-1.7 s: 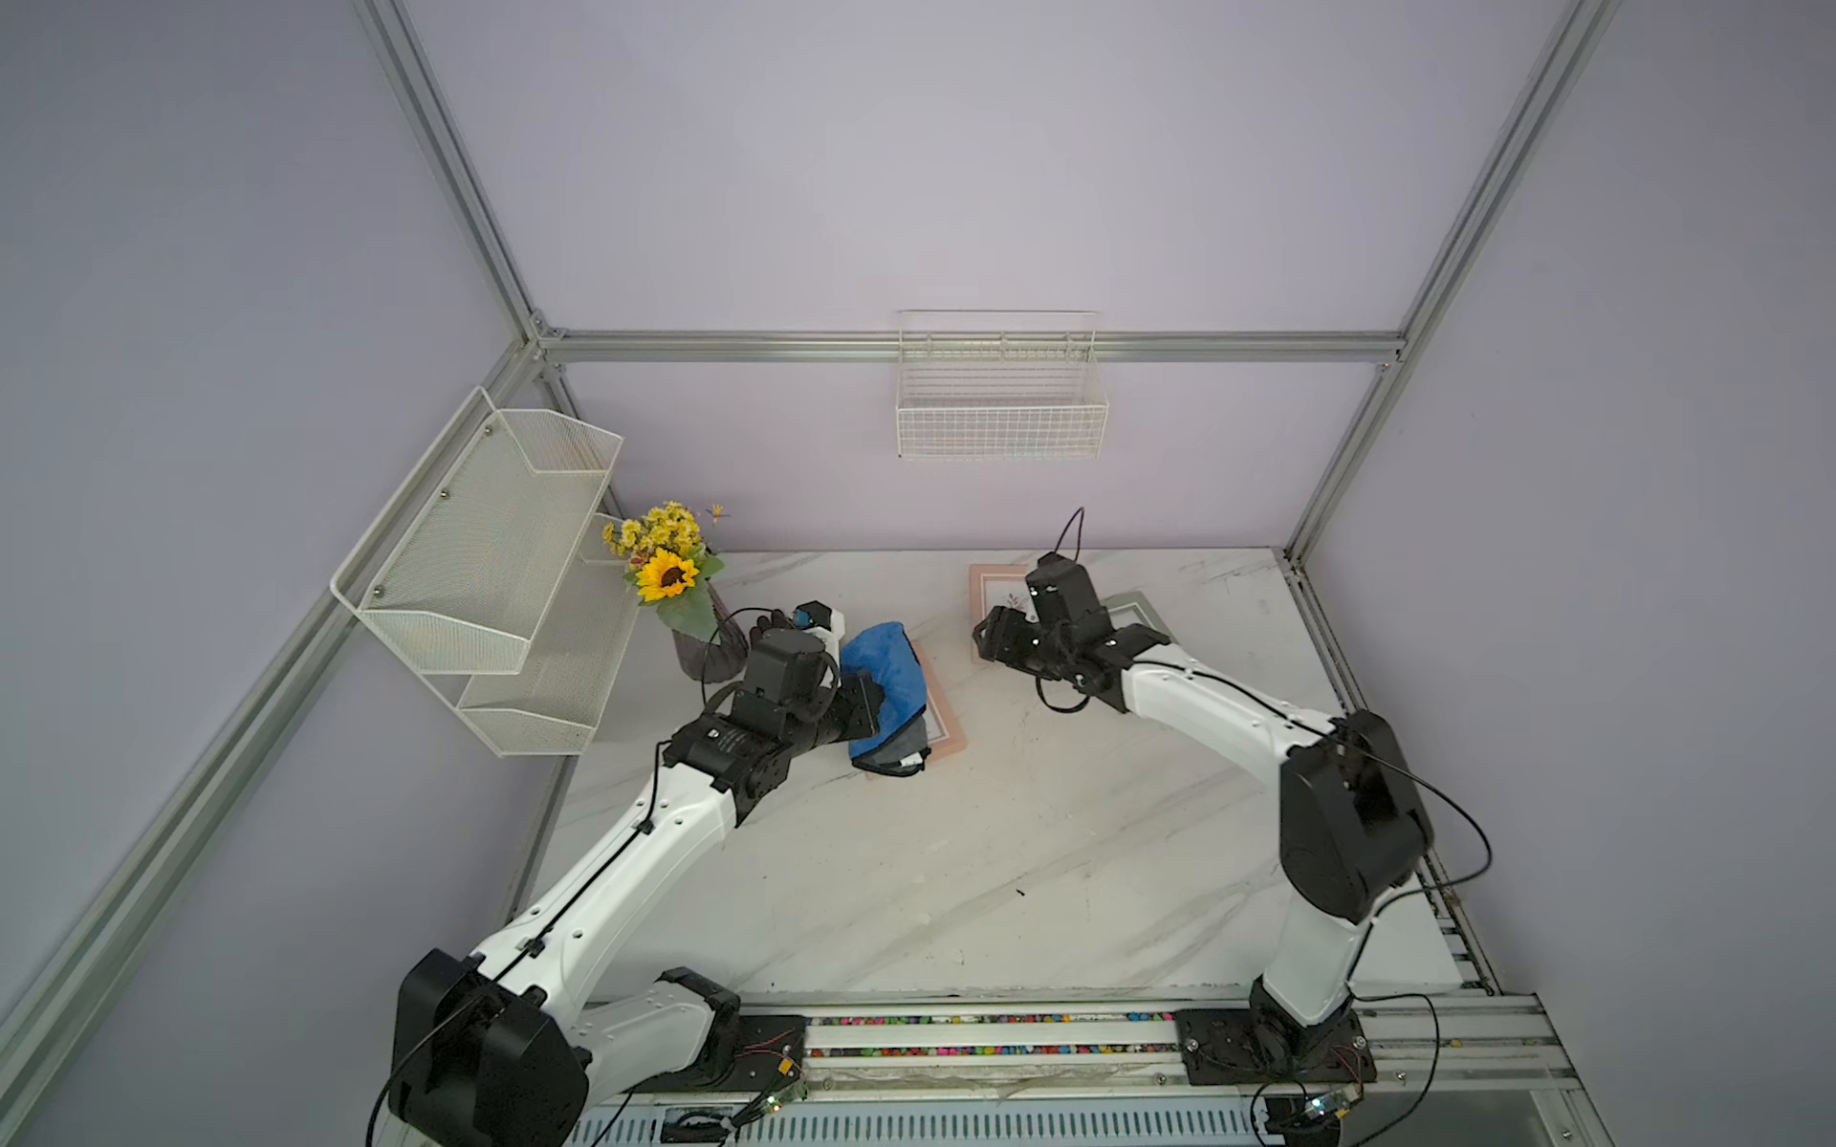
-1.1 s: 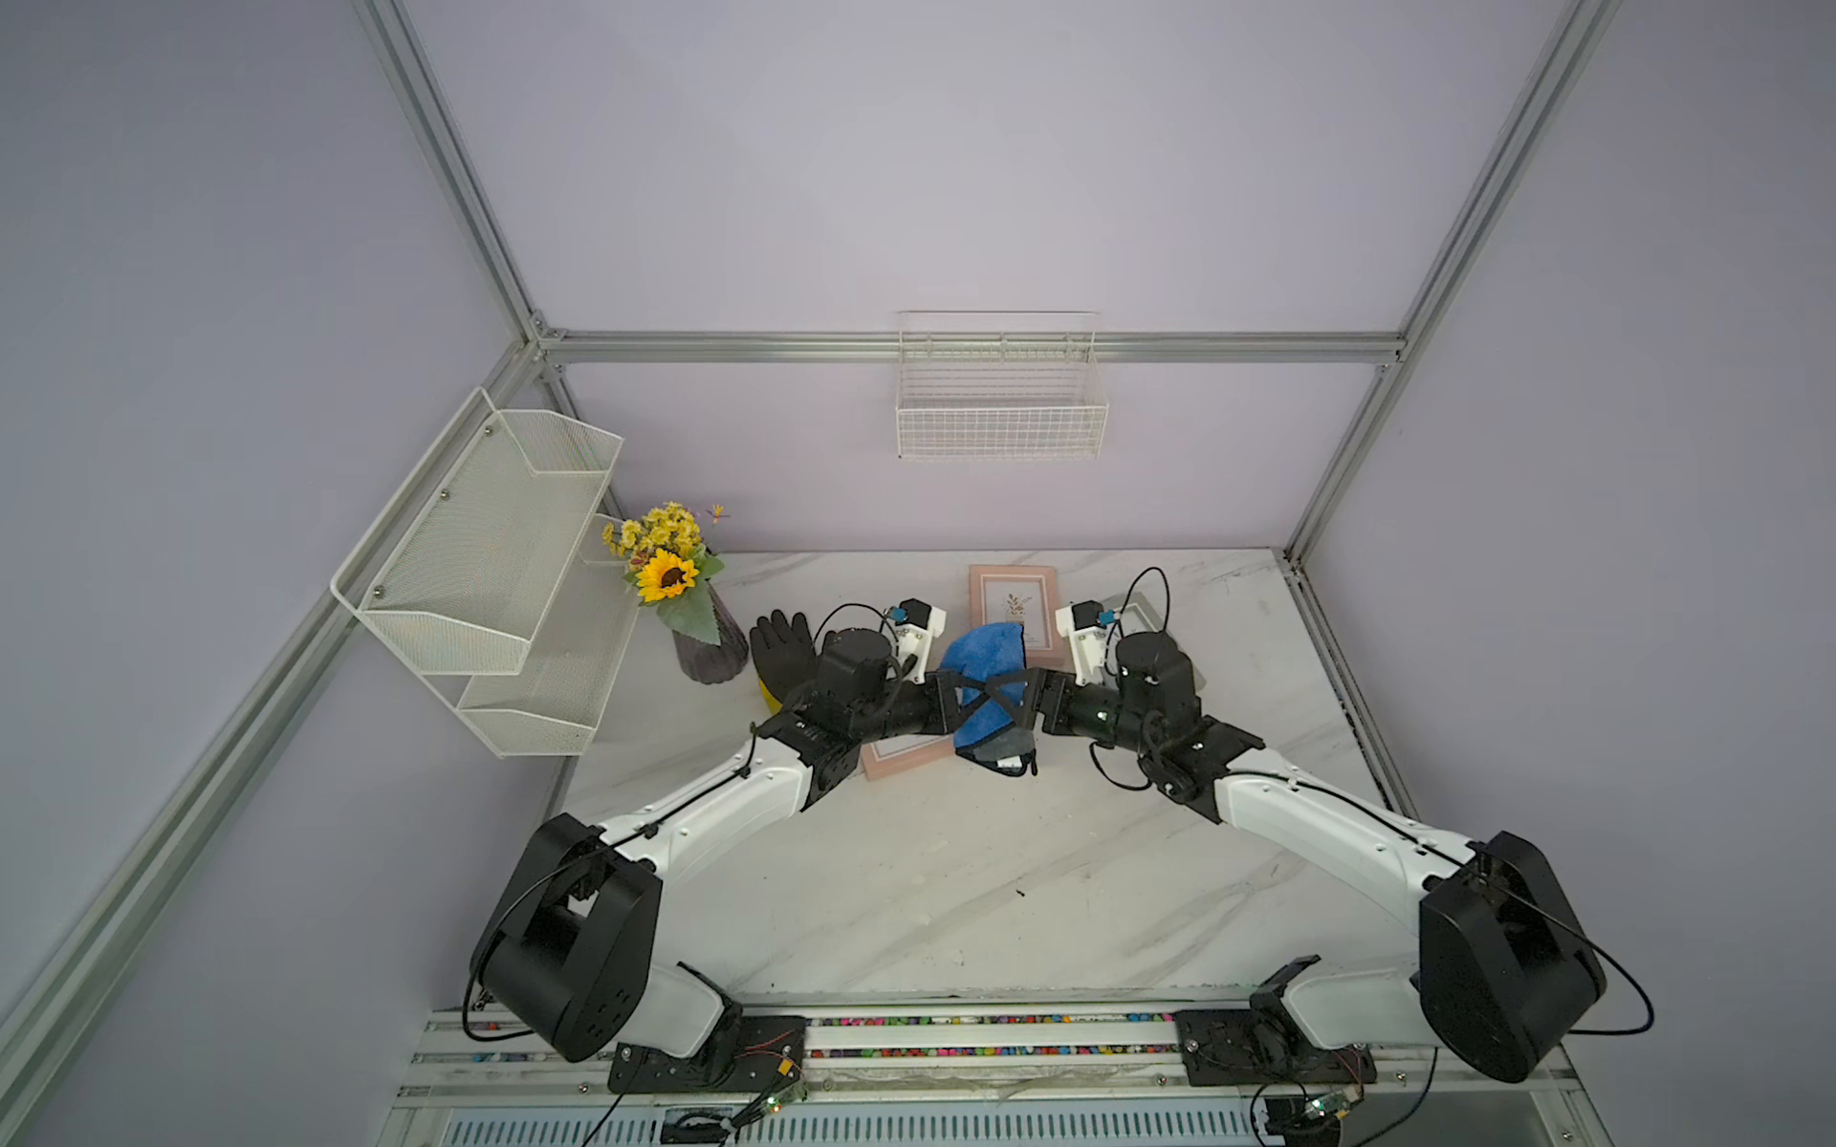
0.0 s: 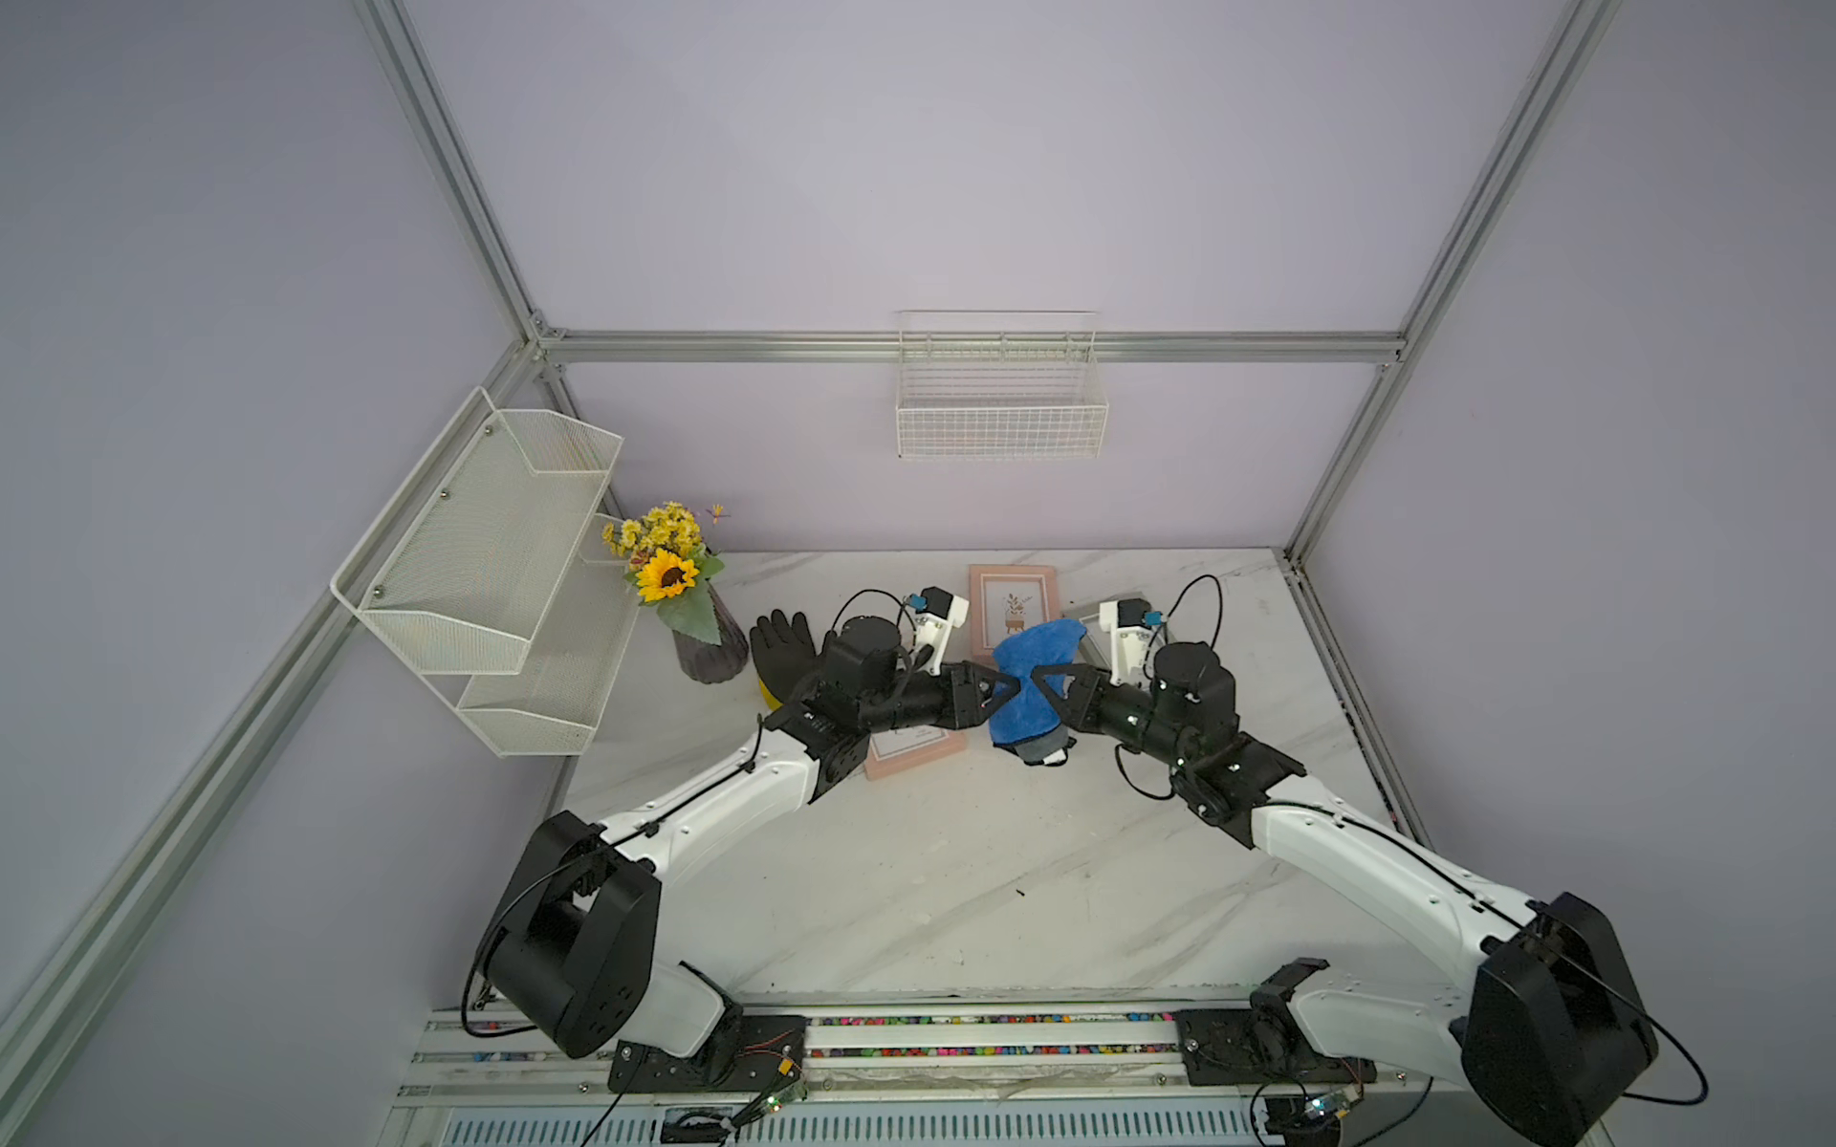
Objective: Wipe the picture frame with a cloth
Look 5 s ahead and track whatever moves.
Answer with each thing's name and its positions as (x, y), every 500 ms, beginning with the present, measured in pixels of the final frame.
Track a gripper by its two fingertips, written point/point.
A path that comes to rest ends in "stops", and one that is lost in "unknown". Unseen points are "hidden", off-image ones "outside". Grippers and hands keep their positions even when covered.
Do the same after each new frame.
blue and grey cloth: (1036, 691) (1082, 701) (1119, 710) (1119, 720) (1116, 720) (1120, 721) (1110, 736) (1095, 725) (1091, 737) stops
pink picture frame: (1013, 611) (1014, 612) (1015, 614) (1013, 614) (1015, 619) (1025, 688) (1030, 744) stops
robot's left gripper: (1000, 683)/(1017, 684) (972, 619)/(1006, 616) (954, 640)/(991, 639) (959, 632)/(989, 632) (976, 644)/(989, 644) (983, 718)/(997, 720) (980, 776)/(997, 777) (976, 698)/(1005, 699) (975, 717)/(1003, 720) stops
robot's right gripper: (1034, 672)/(1040, 673) (1107, 665)/(1115, 668) (1114, 695)/(1123, 697) (1112, 701)/(1120, 703) (1111, 701)/(1120, 703) (1118, 700)/(1126, 703) (1099, 725)/(1108, 728) (1084, 709)/(1093, 711) (1082, 728)/(1091, 731) (1071, 747)/(1080, 749) (1070, 702)/(1078, 704)

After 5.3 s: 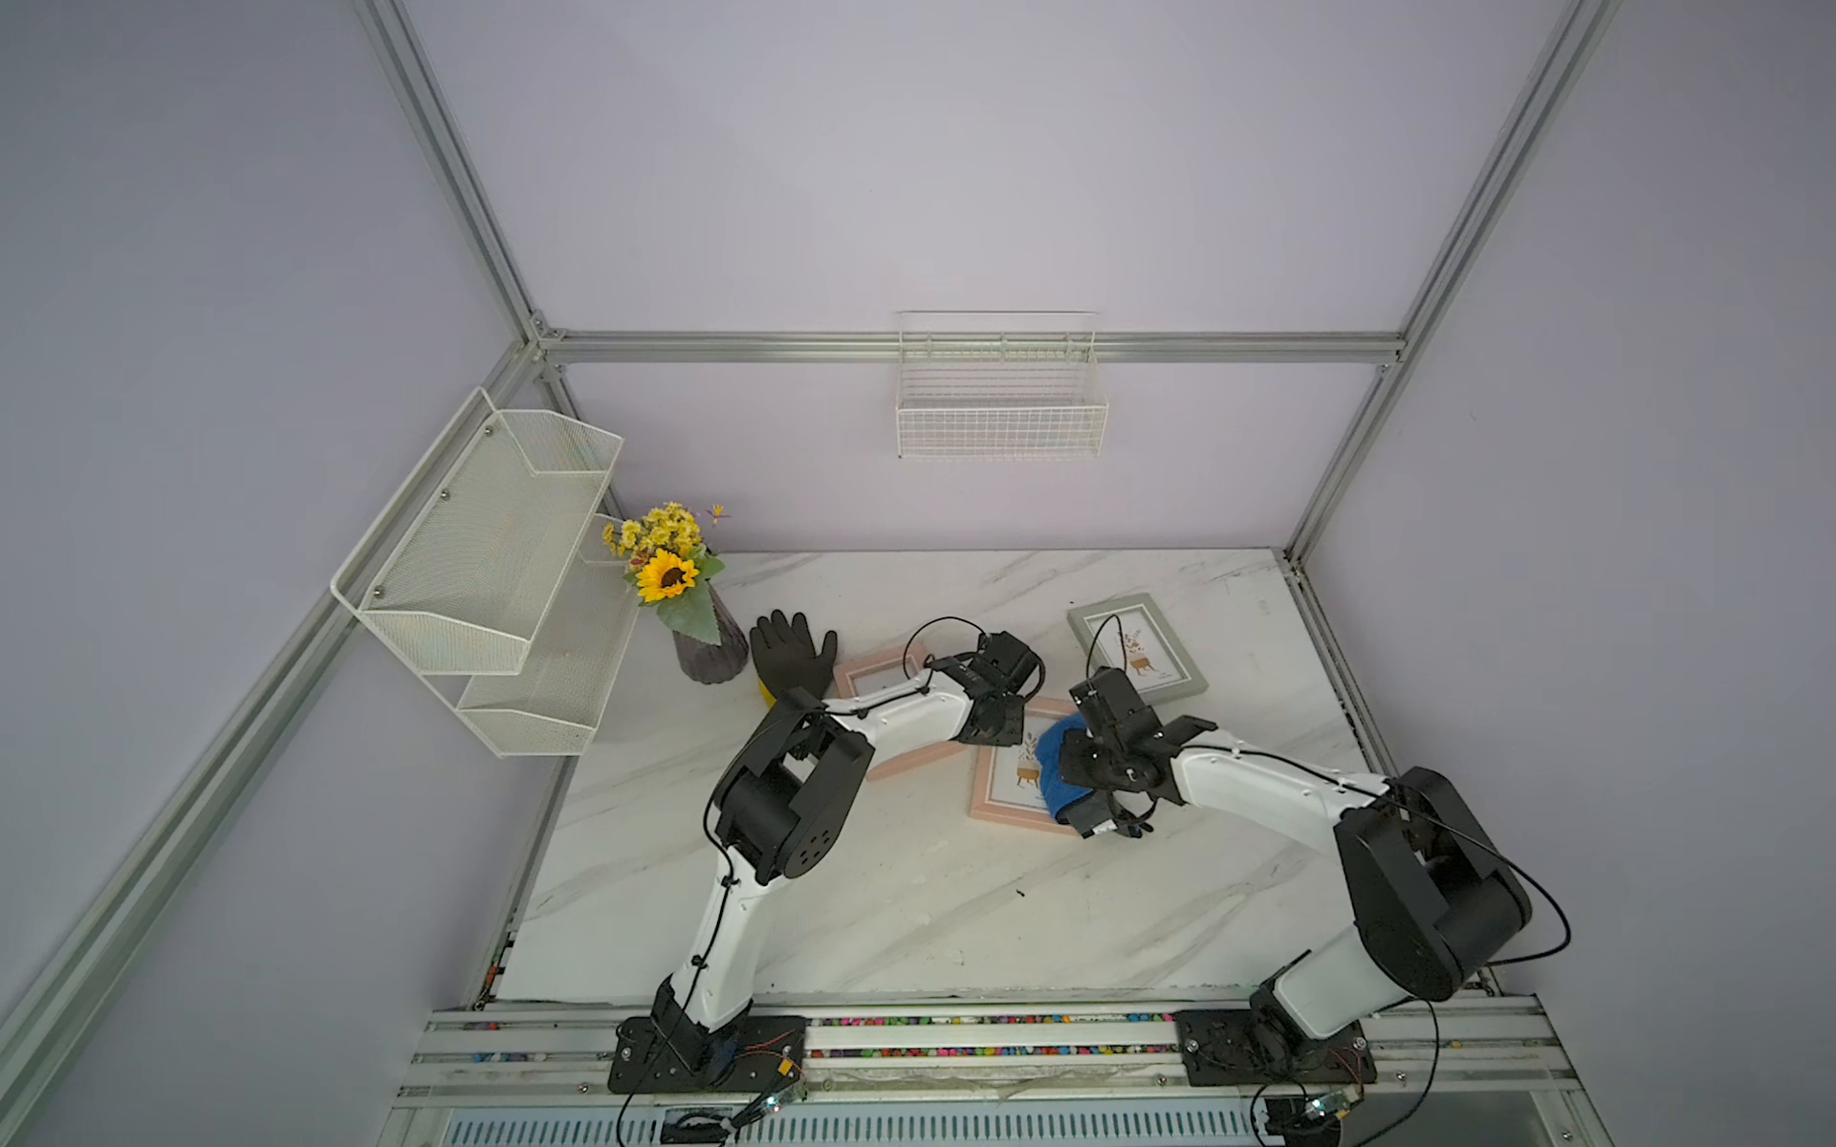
blue and grey cloth: (1079, 774) (1082, 723) (1082, 737) (1077, 756) (1080, 744) (1076, 759) (1077, 764) (1072, 779) (1053, 720) (1057, 728) (1033, 720)
robot's left gripper: (985, 728)/(1004, 730) (985, 732)/(1003, 733) (978, 751)/(1003, 752) stops
robot's right gripper: (1068, 762)/(1077, 763) (1069, 713)/(1077, 715) (1069, 727)/(1078, 730) (1067, 733)/(1076, 735) (1073, 737)/(1081, 740) (1064, 766)/(1073, 768) (1070, 728)/(1079, 730) (1070, 763)/(1079, 766) (1026, 712)/(1034, 715) (1055, 715)/(1063, 718) (1014, 711)/(1022, 713)

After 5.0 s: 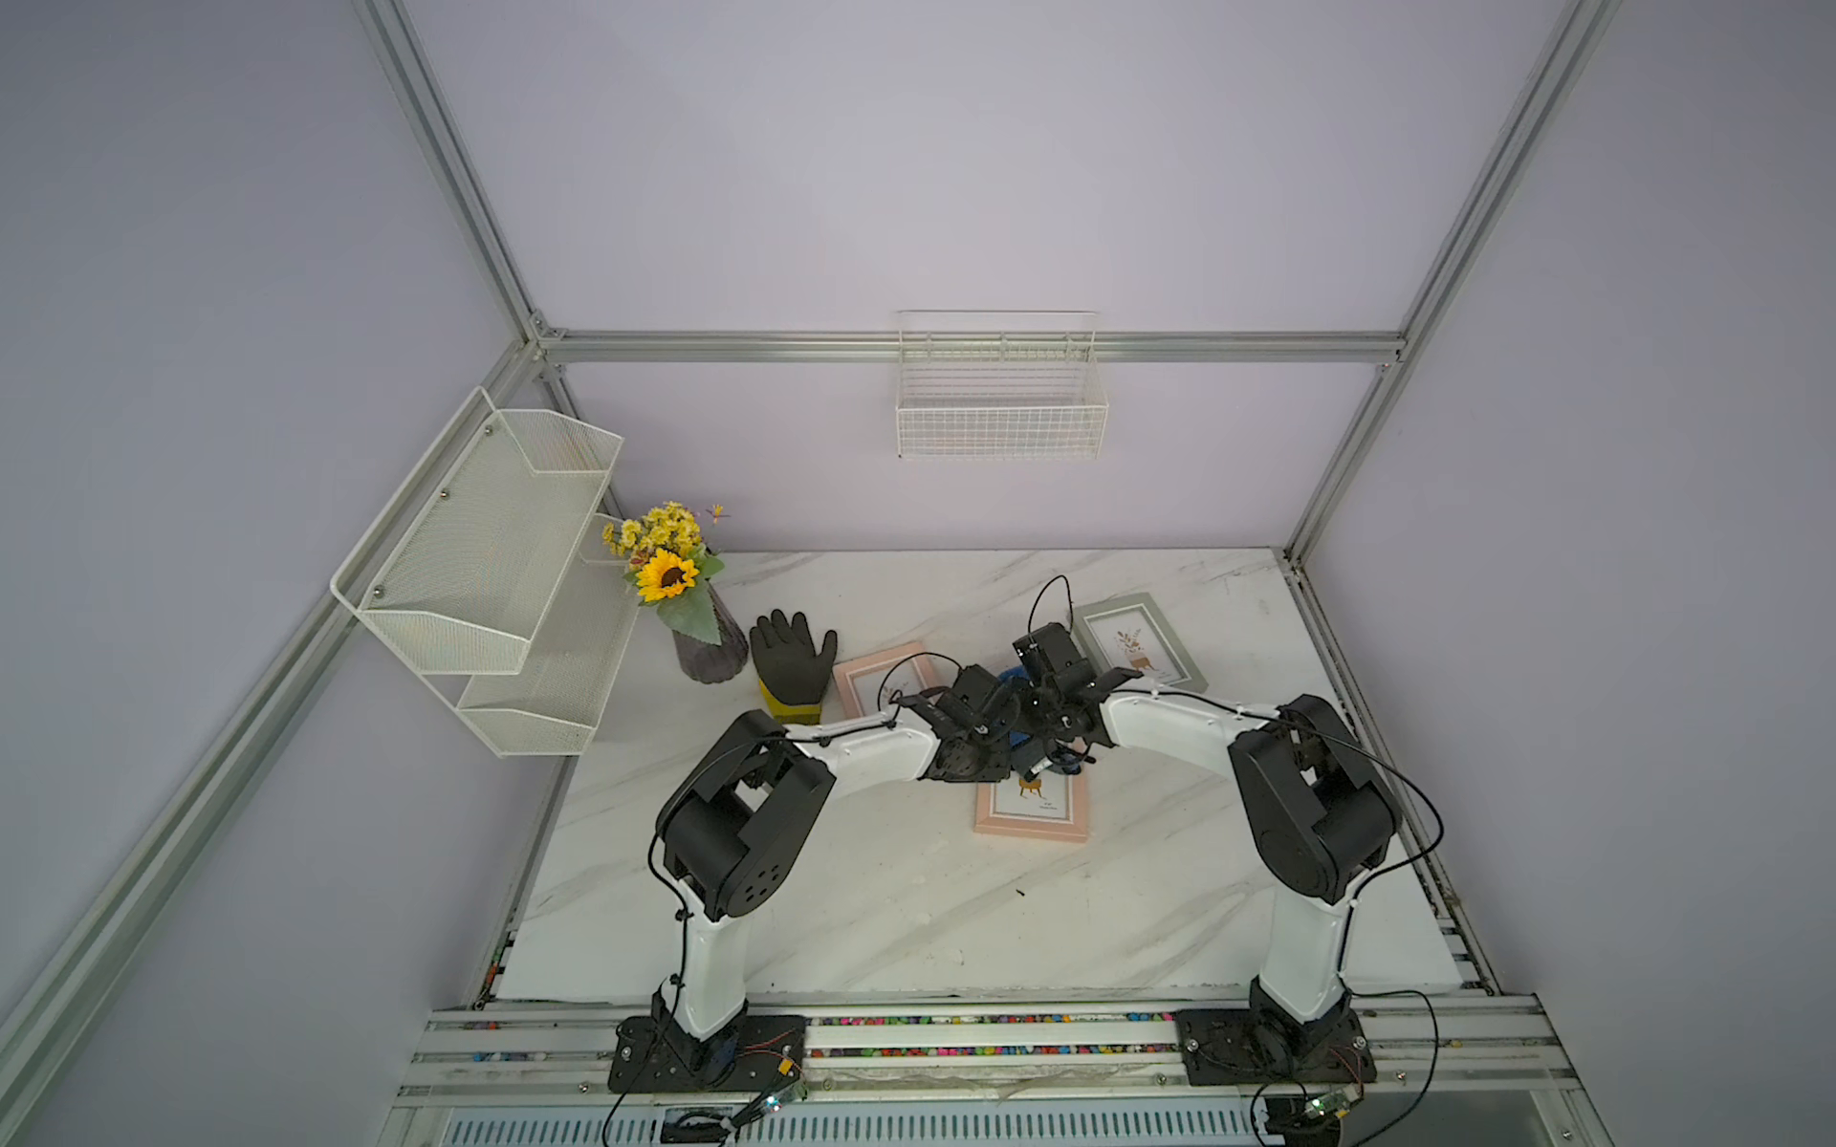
blue and grey cloth: (1033, 720) (1036, 725) (1043, 731) (1057, 736) (1070, 741) (1069, 746) (1067, 751) (1049, 758) stops
robot's right gripper: (1011, 711)/(1019, 713) (1046, 722)/(1054, 725) (1068, 721)/(1076, 725) (1032, 723)/(1040, 726) (1058, 730)/(1067, 733) (1073, 791)/(1082, 794) (1061, 730)/(1069, 733) (1042, 757)/(1051, 759) (1055, 739)/(1063, 742) (1026, 728)/(1034, 730) (1026, 729)/(1034, 732)

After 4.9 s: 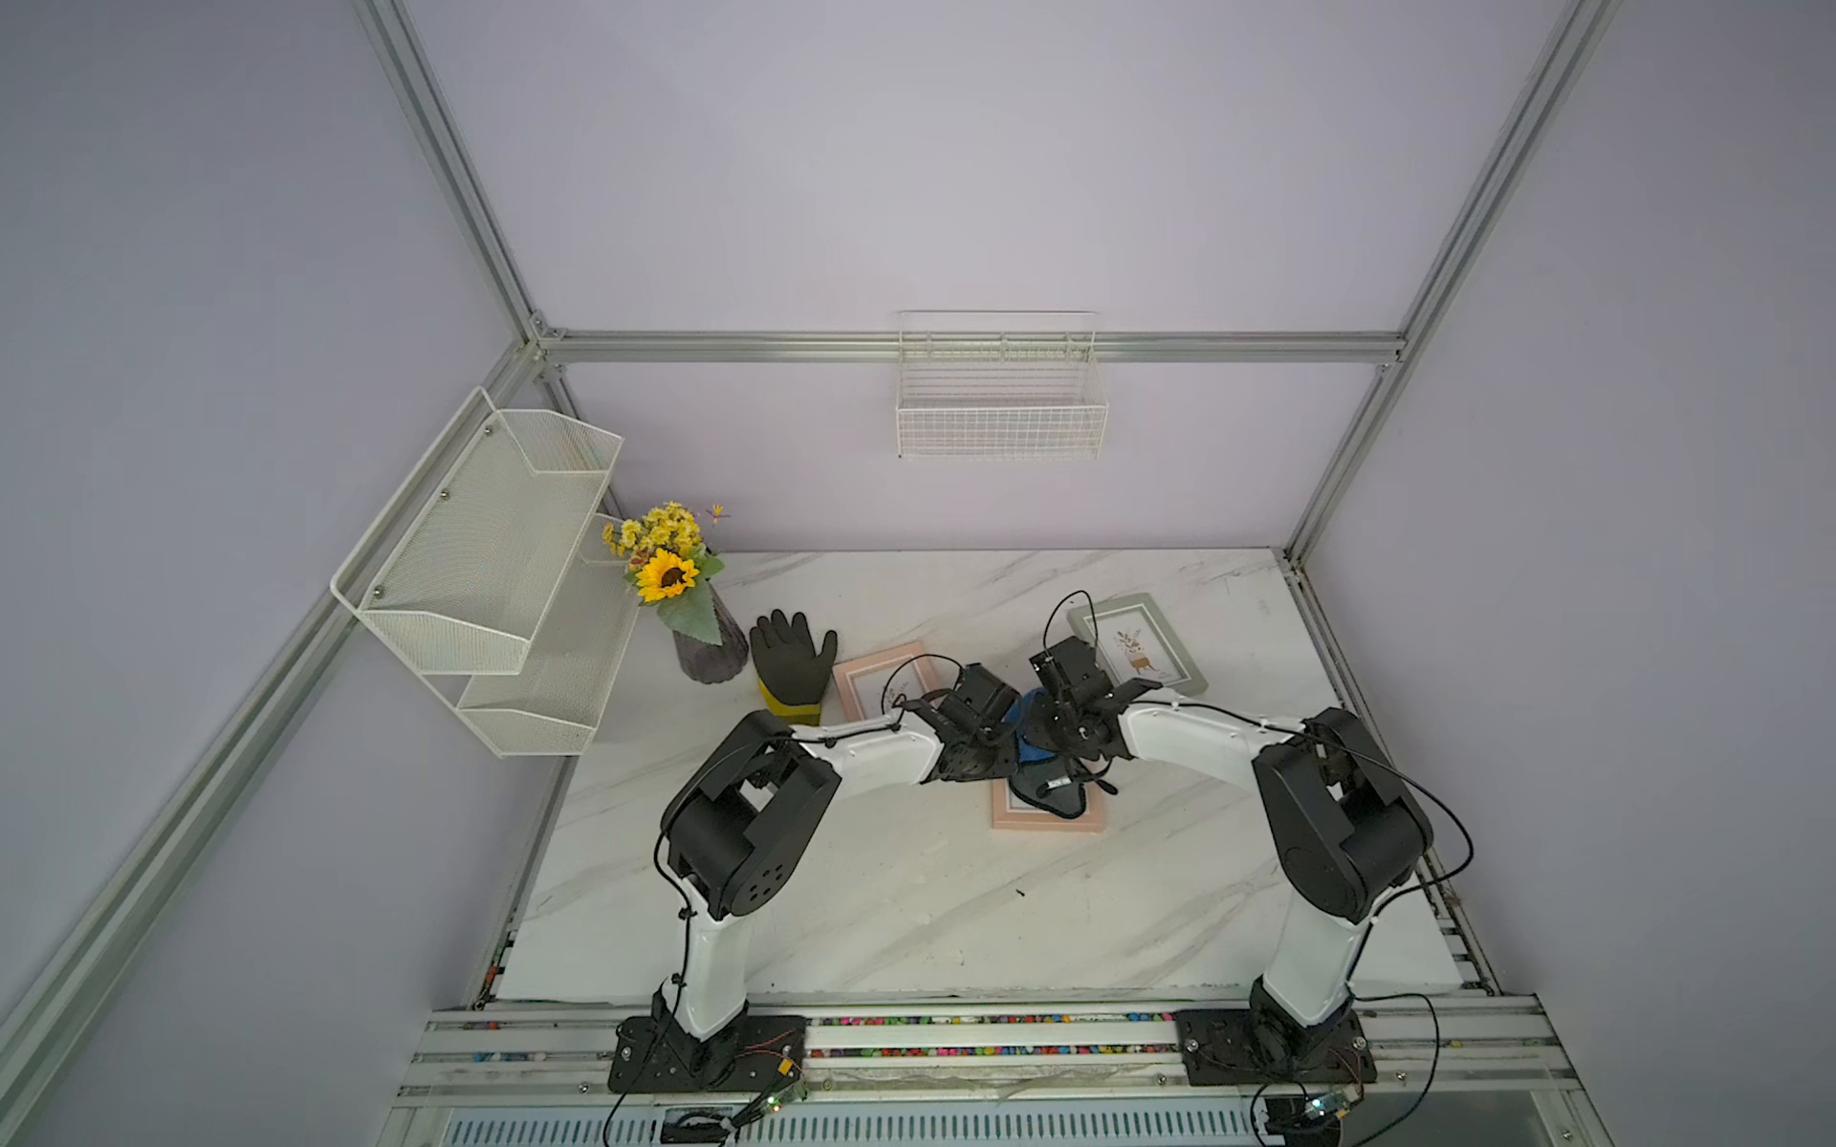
blue and grey cloth: (1047, 751) (1055, 755) (1062, 759) (1070, 763) (1081, 765) (1081, 767) (1080, 775) (1083, 788) (1082, 777) stops
robot's right gripper: (1035, 731)/(1044, 733) (1054, 732)/(1062, 735) (1064, 780)/(1074, 782) (1065, 742)/(1074, 744) (1072, 759)/(1081, 761) (1070, 741)/(1079, 743) (1070, 744)/(1079, 746) (1071, 792)/(1080, 793) (1072, 734)/(1081, 736) (1066, 774)/(1075, 775) (1057, 761)/(1067, 763)

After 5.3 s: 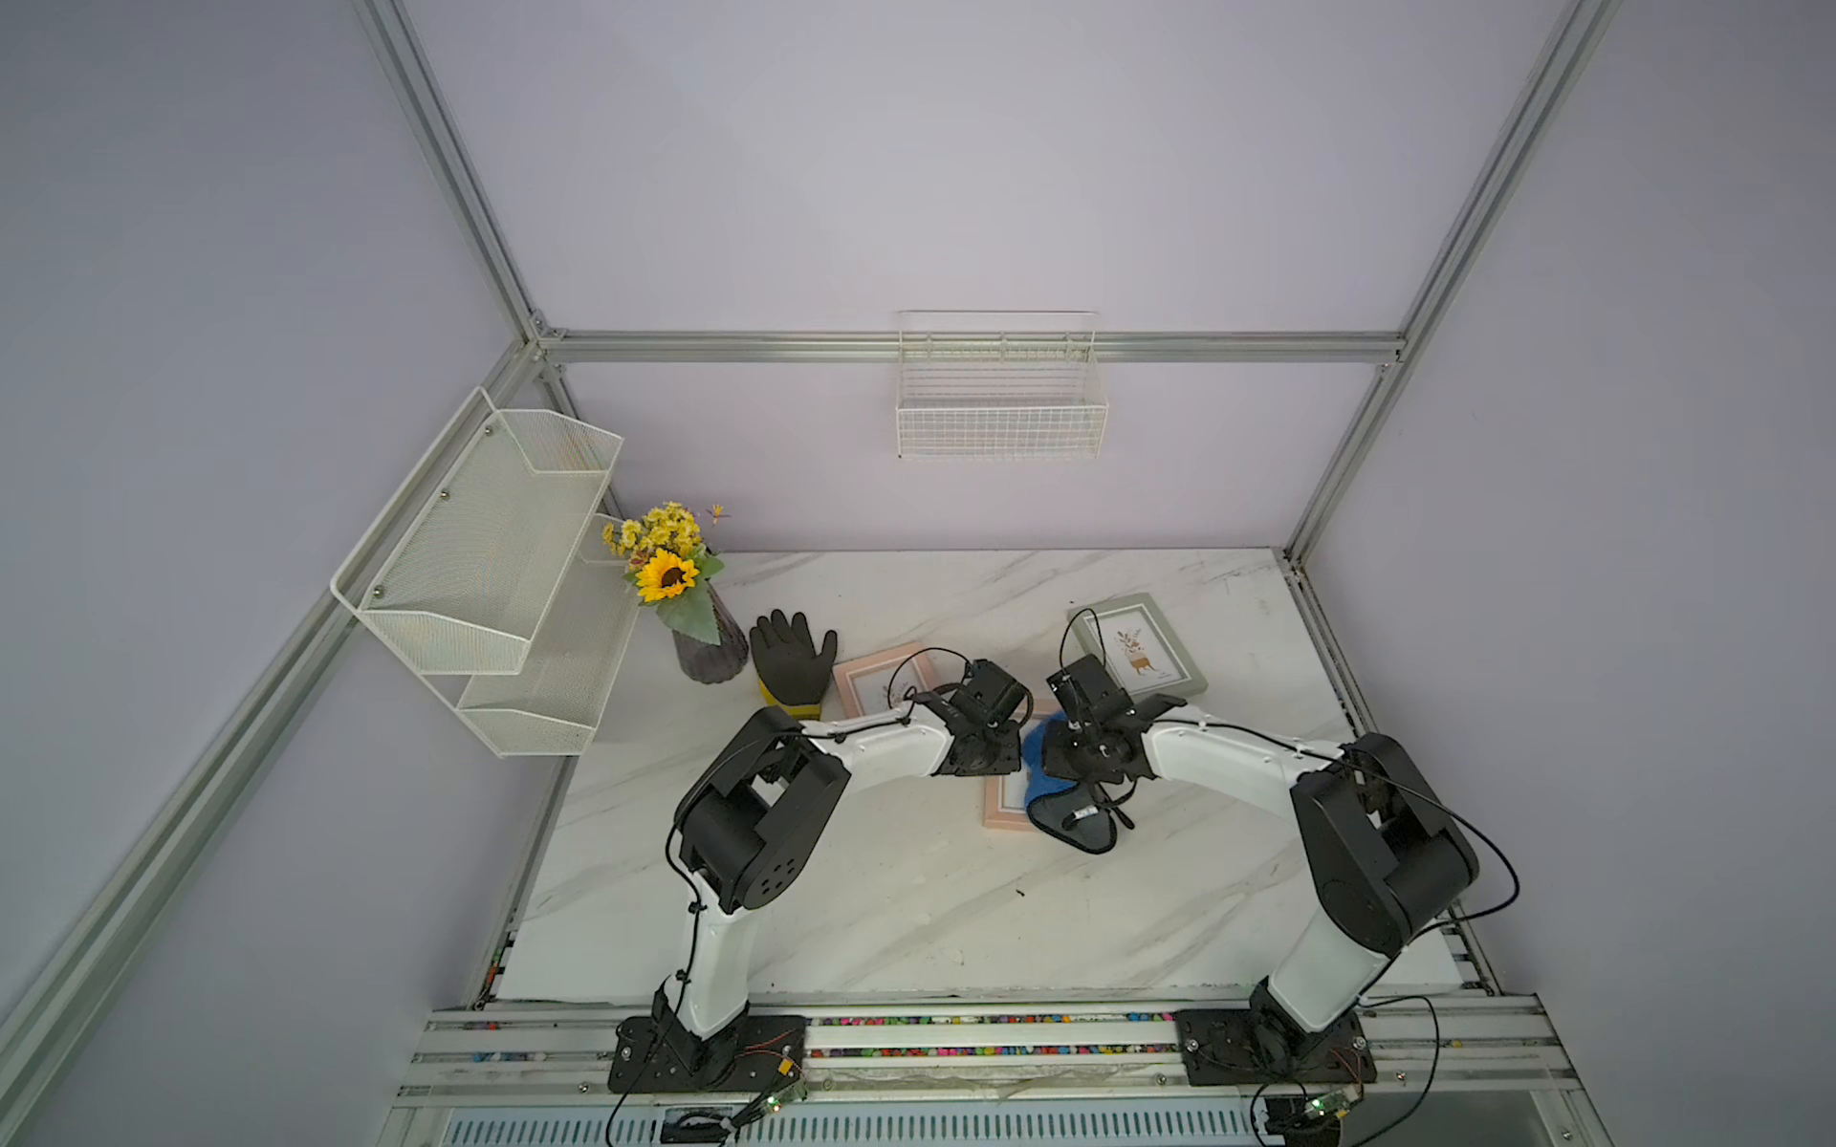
robot's left gripper: (990, 757)/(1004, 756) (988, 756)/(1002, 755) (986, 755)/(1000, 754) (986, 756)/(1001, 754) (986, 756)/(1000, 754) (991, 757)/(1005, 755) (991, 757)/(1004, 755) (986, 737)/(1005, 734) (990, 720)/(1013, 717) stops

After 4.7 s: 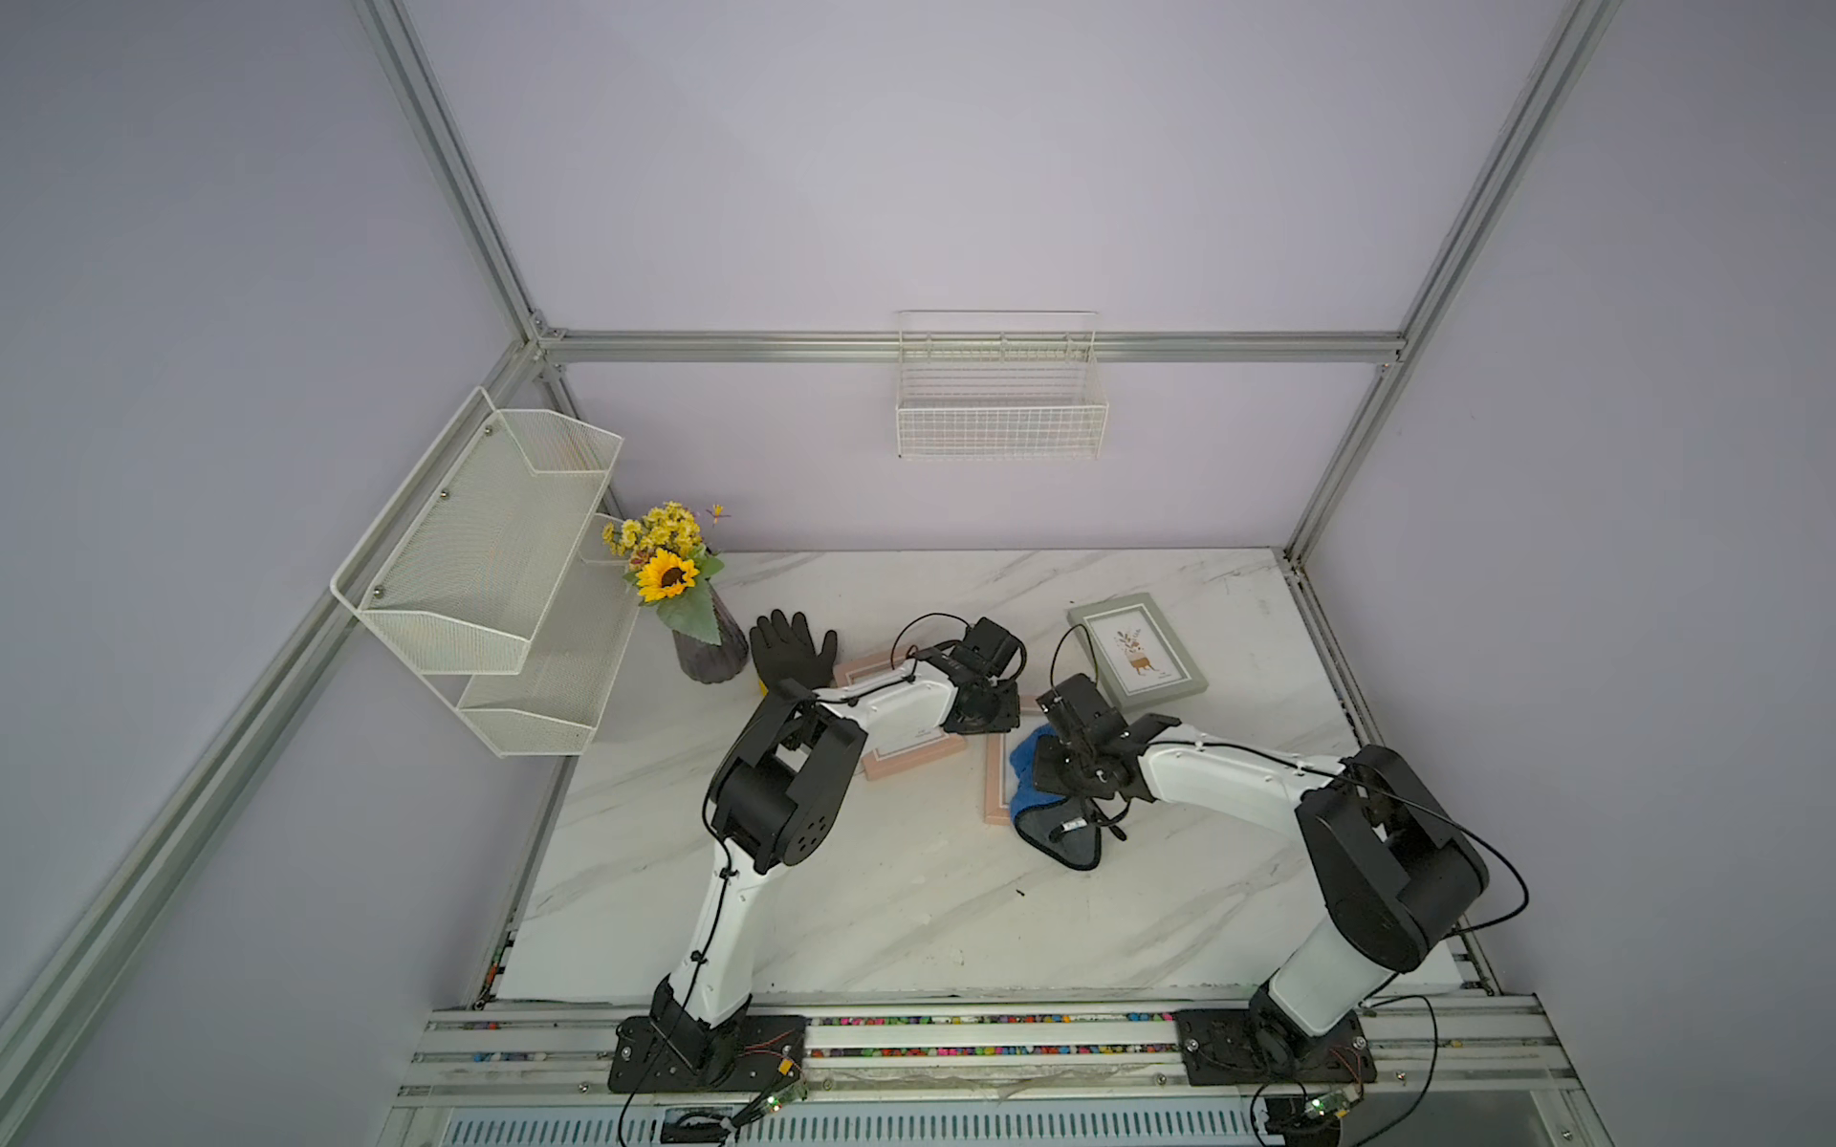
blue and grey cloth: (1053, 794) (1045, 794) (1054, 790) (1064, 787) (1057, 776) (1067, 764) (1074, 755) (1088, 759) (1105, 747) (1115, 771) (1114, 774)
robot's right gripper: (1049, 774)/(1058, 776) (1029, 771)/(1038, 773) (1050, 767)/(1059, 769) (1059, 763)/(1067, 765) (1031, 750)/(1040, 752) (1036, 742)/(1044, 743) (1063, 736)/(1072, 738) (1074, 737)/(1083, 740) (1094, 718)/(1103, 719) (1091, 732)/(1100, 733) (1116, 784)/(1126, 786)

